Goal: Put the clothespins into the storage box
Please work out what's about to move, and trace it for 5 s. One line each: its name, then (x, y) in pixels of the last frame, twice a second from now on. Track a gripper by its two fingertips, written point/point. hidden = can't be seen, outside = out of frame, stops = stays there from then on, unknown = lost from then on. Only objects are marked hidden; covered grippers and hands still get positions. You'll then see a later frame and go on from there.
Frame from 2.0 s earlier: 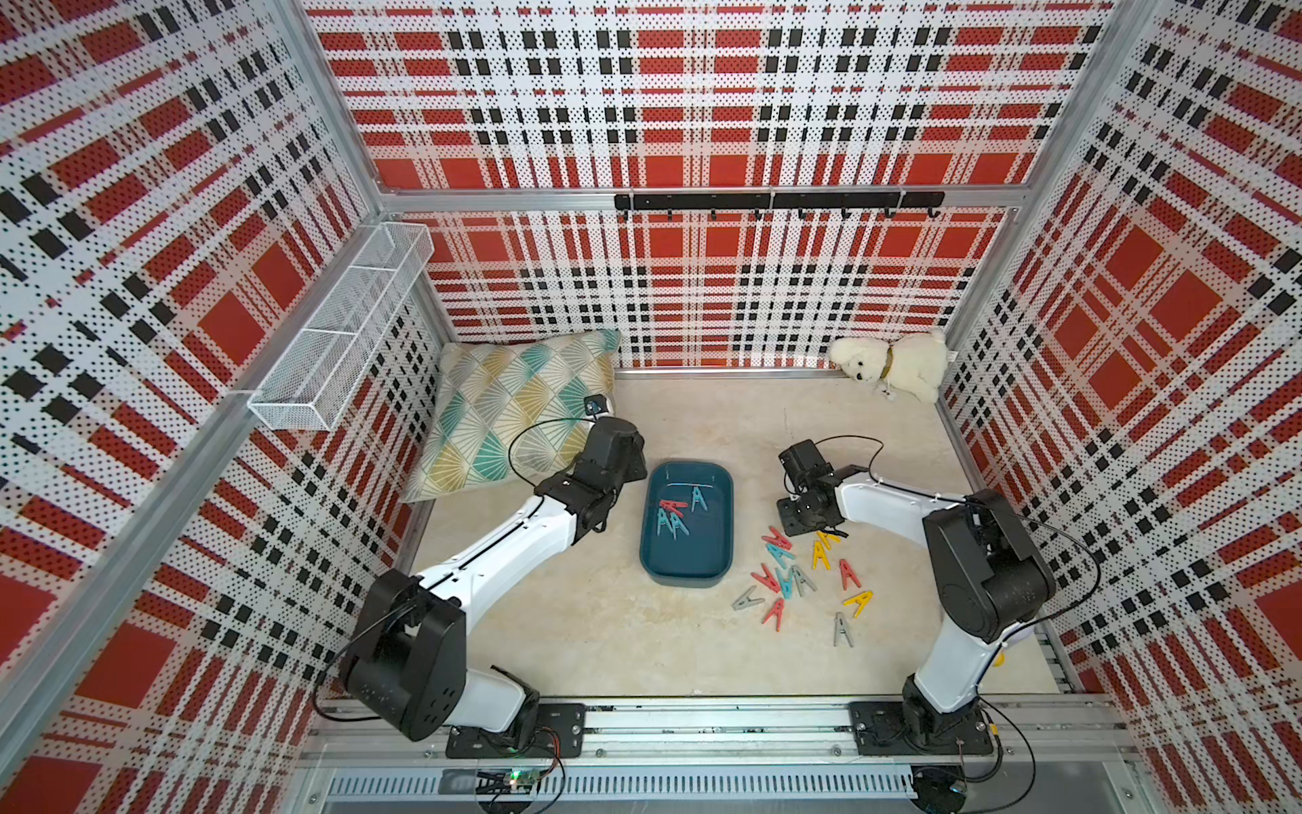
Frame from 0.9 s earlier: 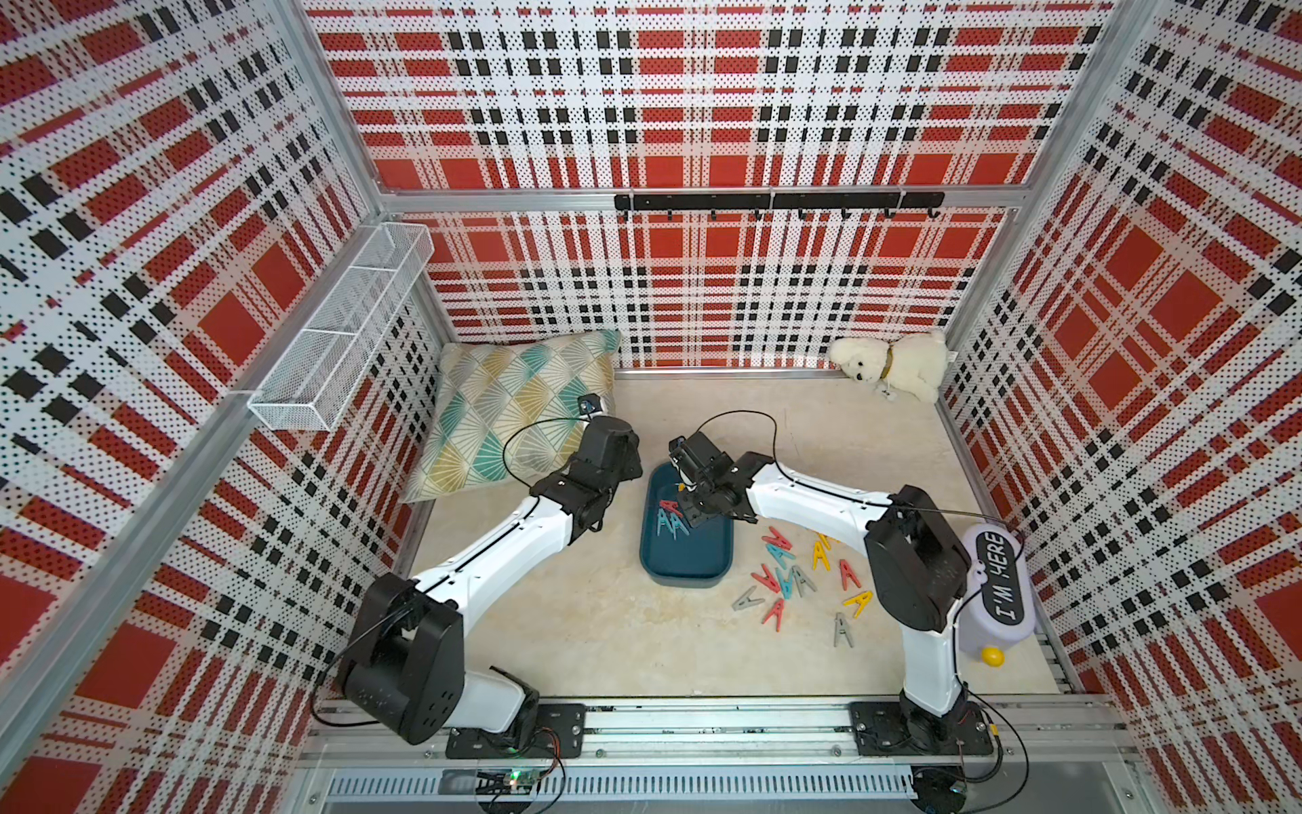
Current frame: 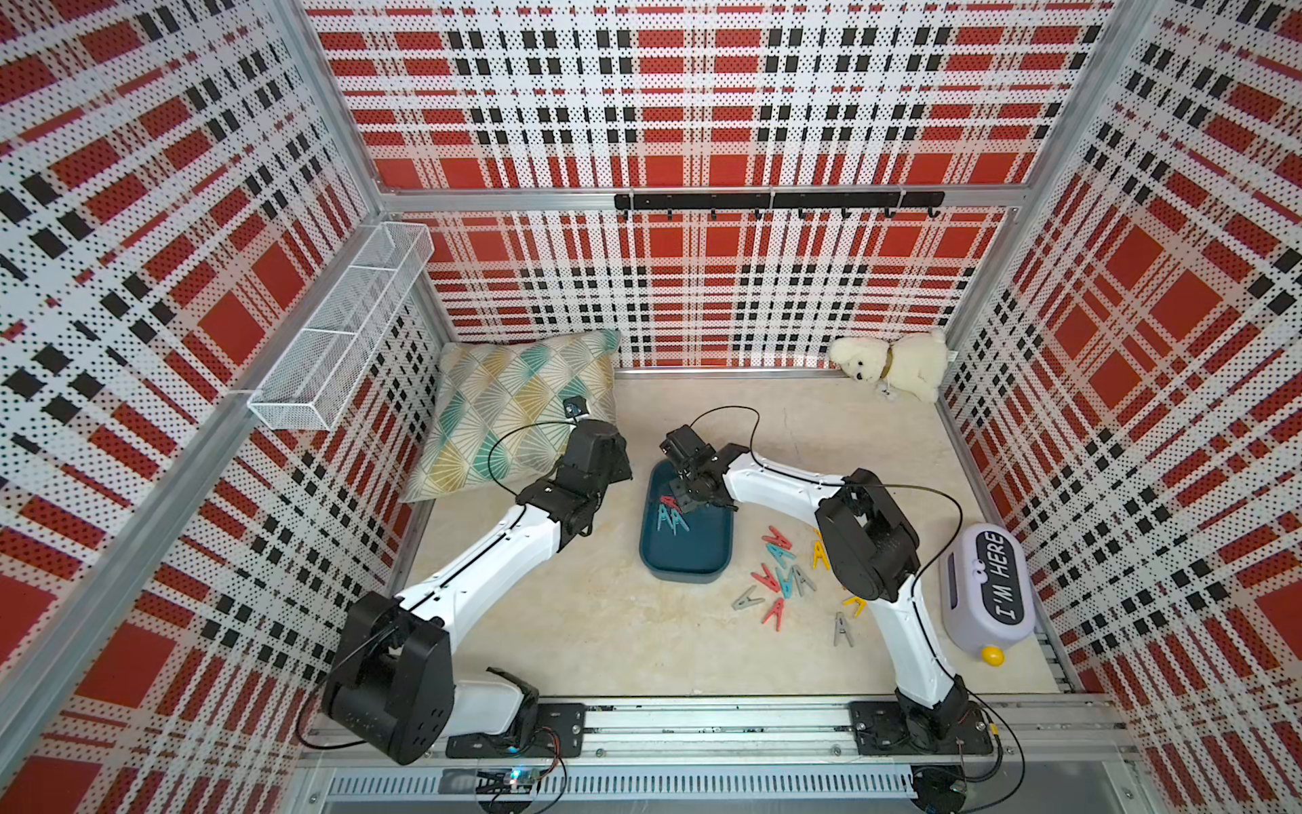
gray clothespin: hidden hidden hidden hidden (822, 509) hidden hidden hidden hidden hidden (716, 472)
robot's right gripper: (691, 492)/(692, 491) (690, 494)/(691, 494) (687, 500)/(693, 497) (704, 482)/(713, 478) (801, 503)/(813, 502) (814, 494)/(829, 494) (809, 501)/(824, 501) (802, 490)/(813, 490) (801, 485)/(804, 484) (760, 471)/(762, 471) (705, 505)/(707, 504)

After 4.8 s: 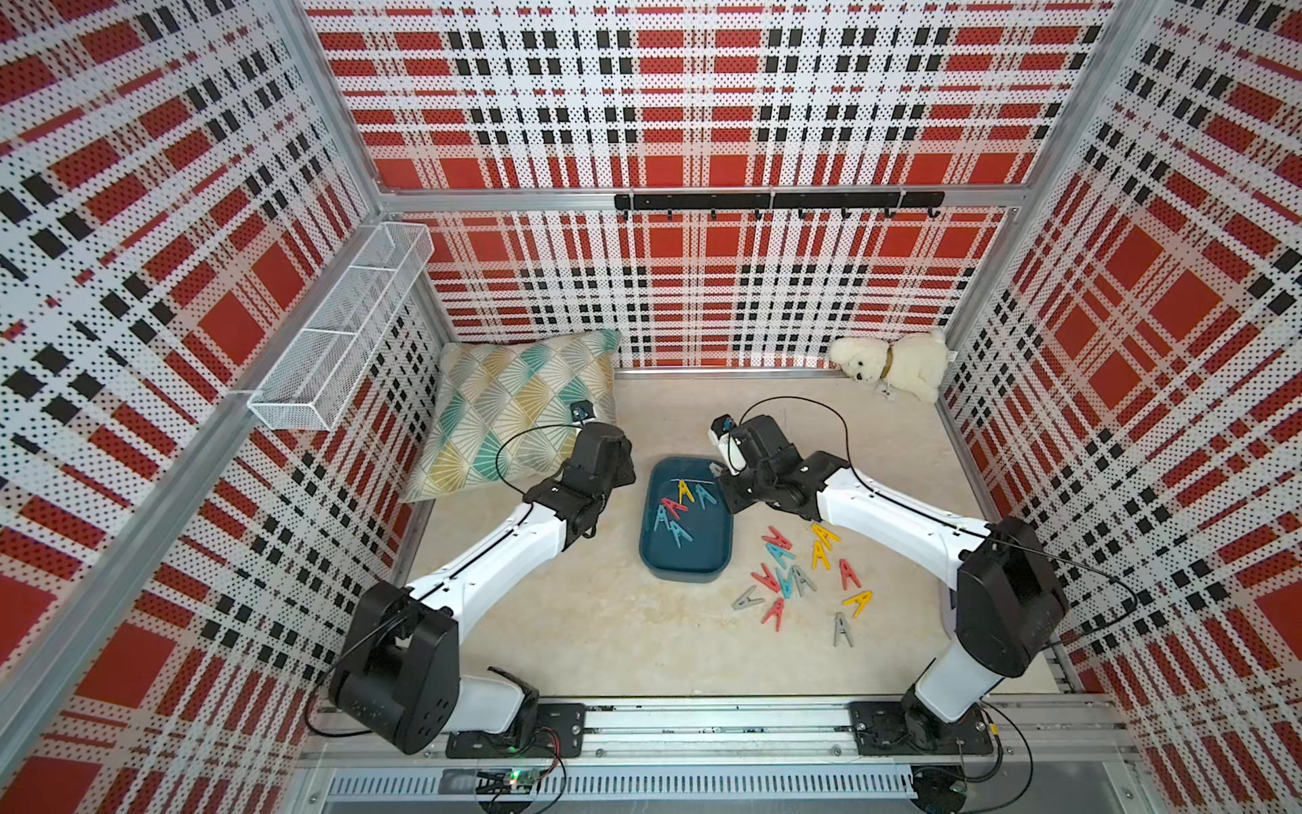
gray clothespin: (716, 472) hidden hidden hidden hidden (694, 521) stops
robot's right gripper: (721, 484)/(723, 483) (694, 517)/(696, 516) (698, 533)/(700, 533) (689, 532)/(693, 532) (687, 531)/(694, 529) (745, 488)/(755, 487) (839, 522)/(850, 524) (832, 519)/(843, 522) (830, 519)/(842, 522) (840, 515)/(851, 519) (848, 505)/(851, 506)

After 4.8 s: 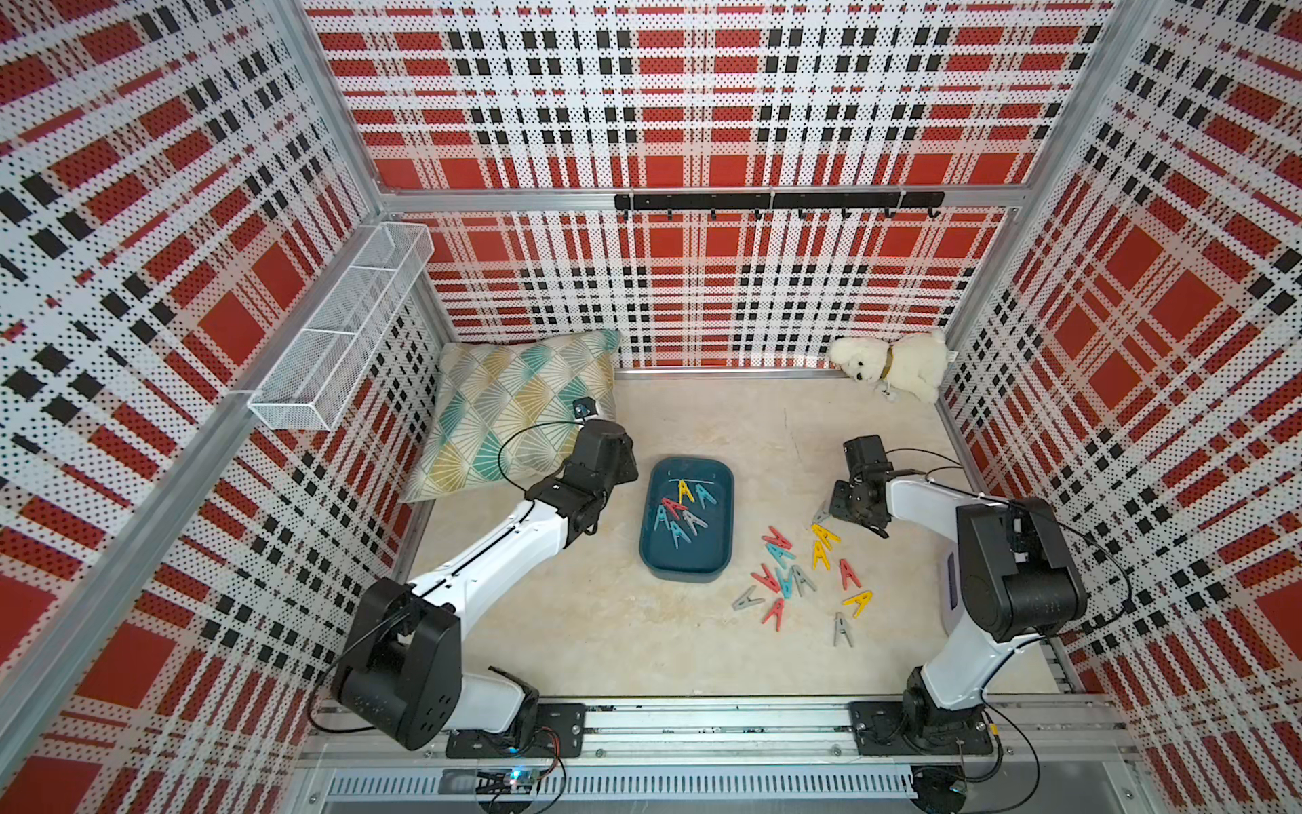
yellow clothespin: hidden hidden (700, 482) (683, 518) (665, 553) stops
robot's left gripper: (608, 451)/(622, 447) (607, 451)/(621, 447) (605, 450)/(619, 447) (594, 446)/(607, 443) (591, 444)/(604, 440) (590, 434)/(603, 429) (603, 424)/(617, 420) (622, 426)/(636, 422) stops
robot's right gripper: (846, 510)/(852, 511) (850, 486)/(852, 487) (735, 468)/(737, 468) (683, 542)/(685, 540) (676, 558)/(677, 556) (671, 551)/(677, 544) (685, 518)/(695, 509) (806, 497)/(821, 497) (843, 526)/(858, 531) (835, 511)/(847, 520) (831, 512)/(841, 520)

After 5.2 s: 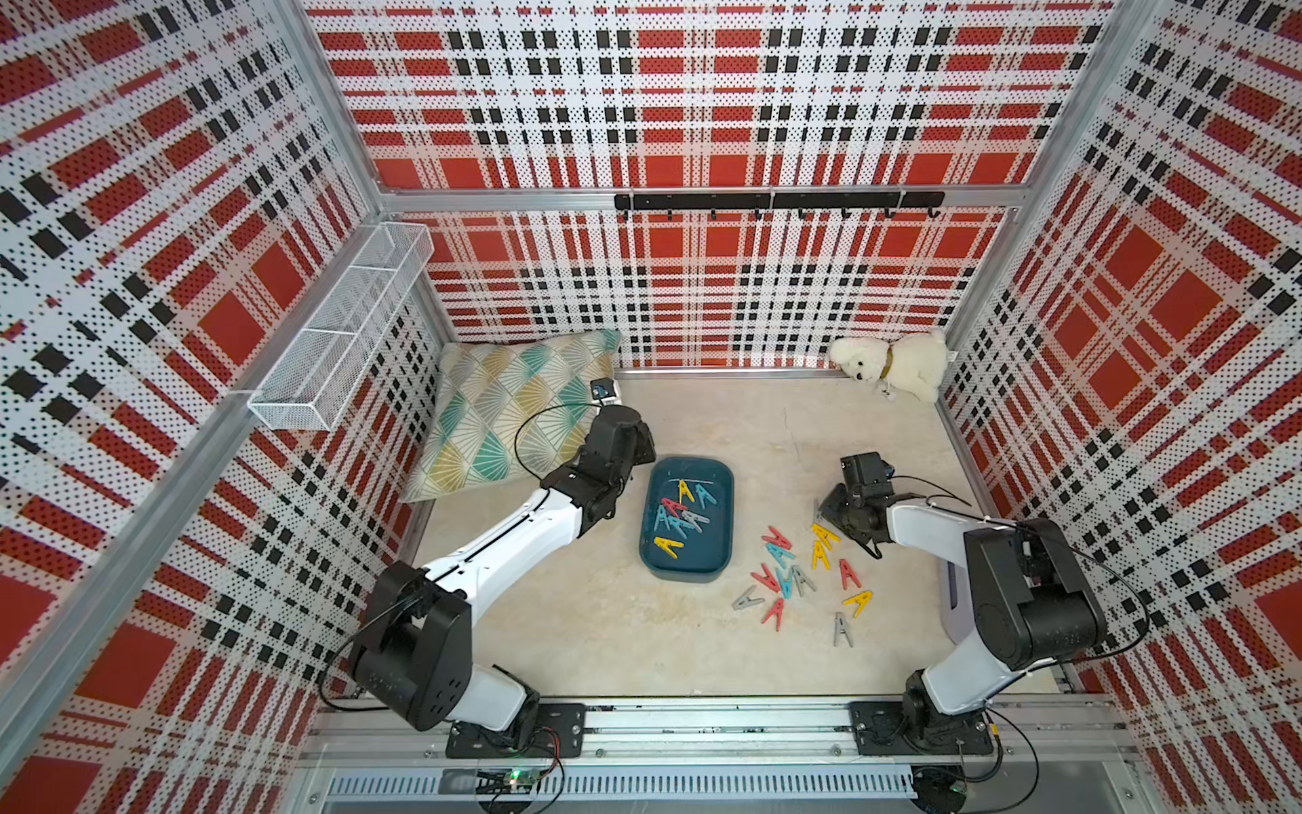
gray clothespin: (824, 513) hidden hidden hidden hidden hidden (692, 547) (695, 549) stops
robot's left gripper: (626, 426)/(640, 424) (628, 425)/(642, 422) (626, 423)/(640, 421) (625, 423)/(638, 420) (620, 421)/(634, 418) (601, 429)/(615, 425) (586, 423)/(599, 418) (587, 424)/(601, 419) (601, 428)/(614, 423) (608, 432)/(621, 427) (617, 435)/(630, 431)
robot's right gripper: (830, 509)/(840, 518) (825, 493)/(835, 501) (824, 503)/(832, 509) (820, 499)/(822, 500) (814, 472)/(815, 473) (708, 456)/(710, 456) (681, 524)/(683, 524) (695, 540)/(696, 540) (685, 528)/(695, 524) (759, 478)/(775, 478) (799, 524)/(816, 527)

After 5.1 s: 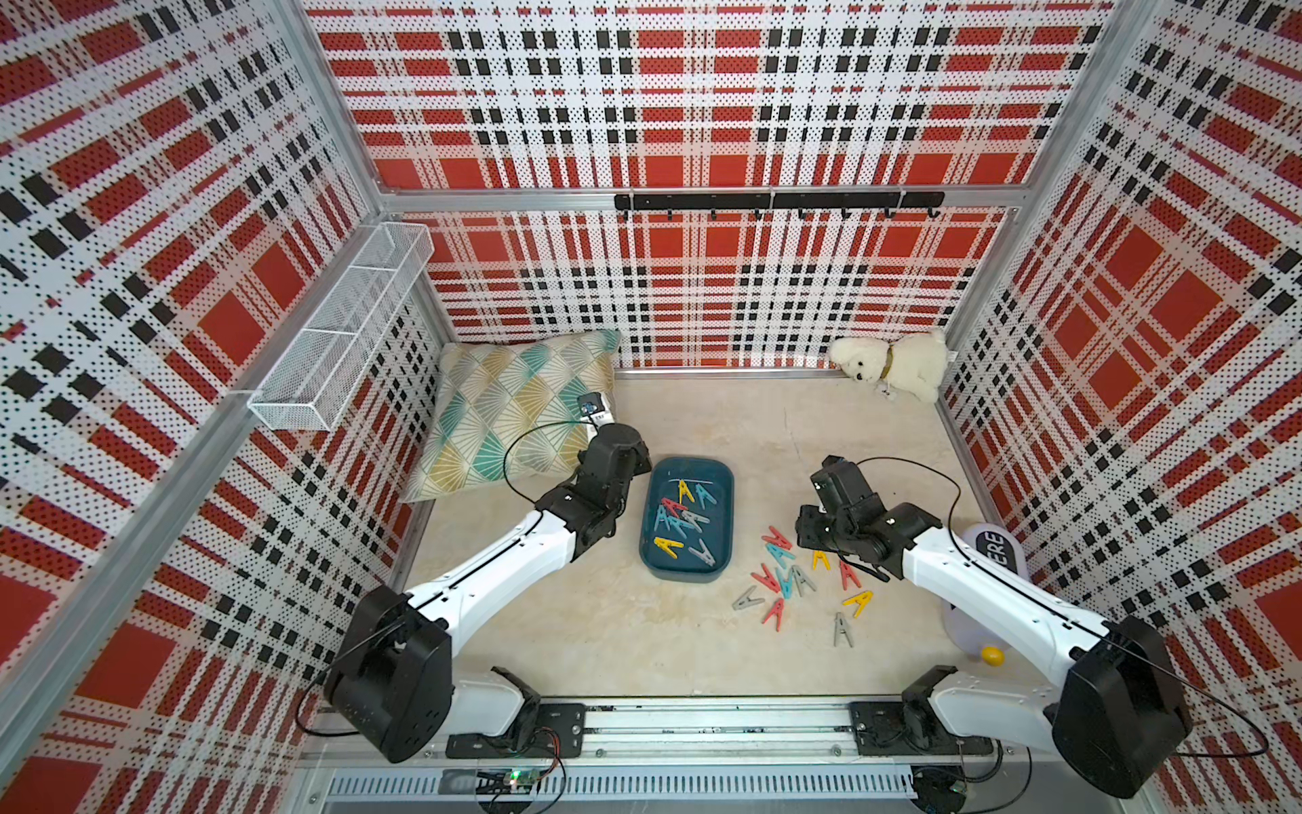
yellow clothespin: (820, 556) hidden hidden hidden hidden hidden hidden hidden hidden (664, 565) (665, 572)
robot's left gripper: (617, 435)/(631, 431) (635, 444)/(649, 441) (635, 445)/(649, 442) (635, 447)/(649, 445) (630, 451)/(644, 448) (621, 455)/(635, 452) (597, 453)/(611, 448) (594, 451)/(607, 446) (585, 446)/(599, 441) (585, 440)/(599, 434) (596, 436)/(610, 431)
robot's right gripper: (798, 526)/(814, 529) (801, 540)/(818, 542) (807, 553)/(822, 555) (811, 564)/(823, 566) (815, 562)/(817, 562) (788, 506)/(790, 506) (687, 535)/(689, 534) (674, 563)/(676, 562) (670, 575)/(675, 570) (687, 528)/(699, 520) (818, 526)/(833, 526)

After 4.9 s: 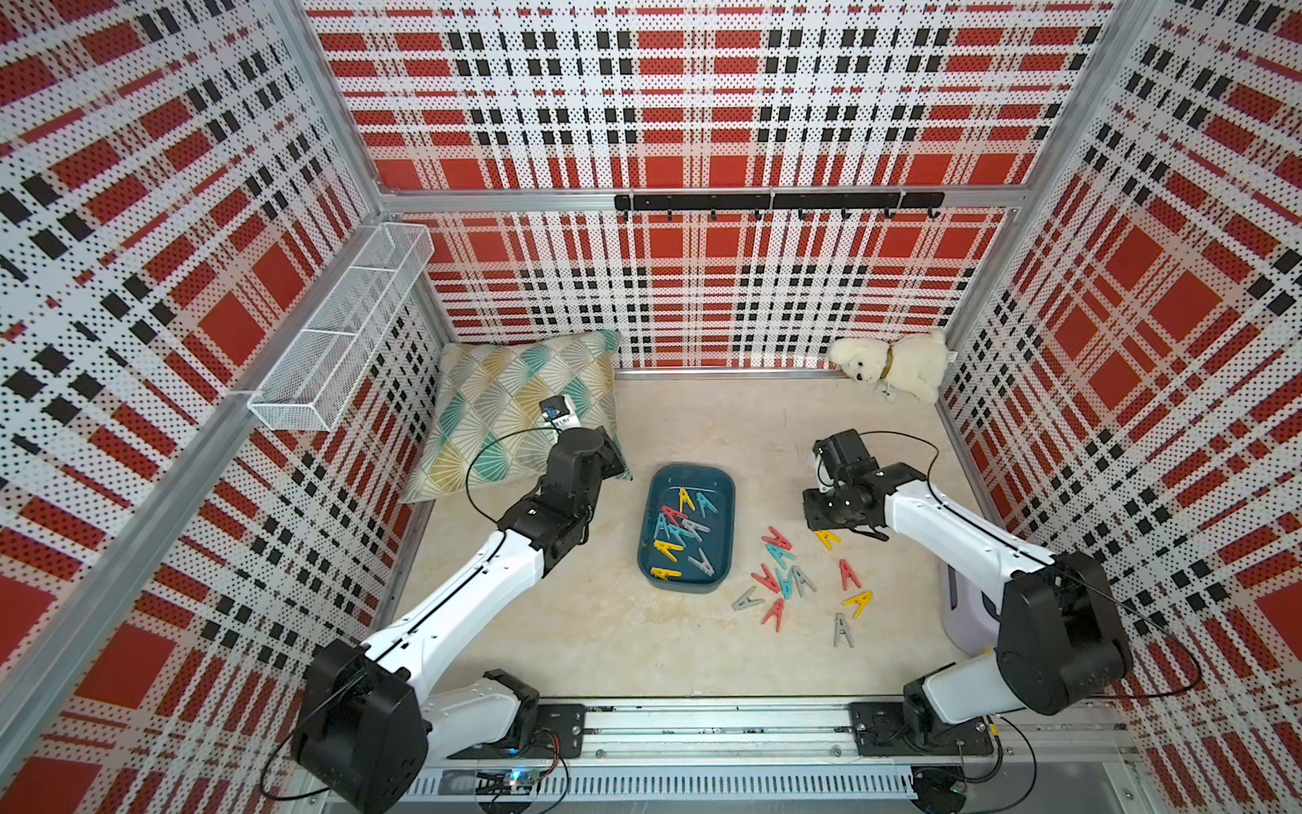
yellow clothespin: (826, 535) (826, 535) (826, 535) (823, 533) (821, 530) (818, 527) hidden (765, 474) (695, 476) hidden hidden
robot's right gripper: (805, 516)/(819, 515) (833, 536)/(850, 537) (838, 542)/(855, 544) (835, 544)/(852, 545) (831, 541)/(847, 542) (822, 535)/(834, 535) (814, 528)/(817, 528) (786, 499)/(787, 499) (692, 488)/(693, 487) (680, 496)/(681, 496) (676, 504)/(678, 503)

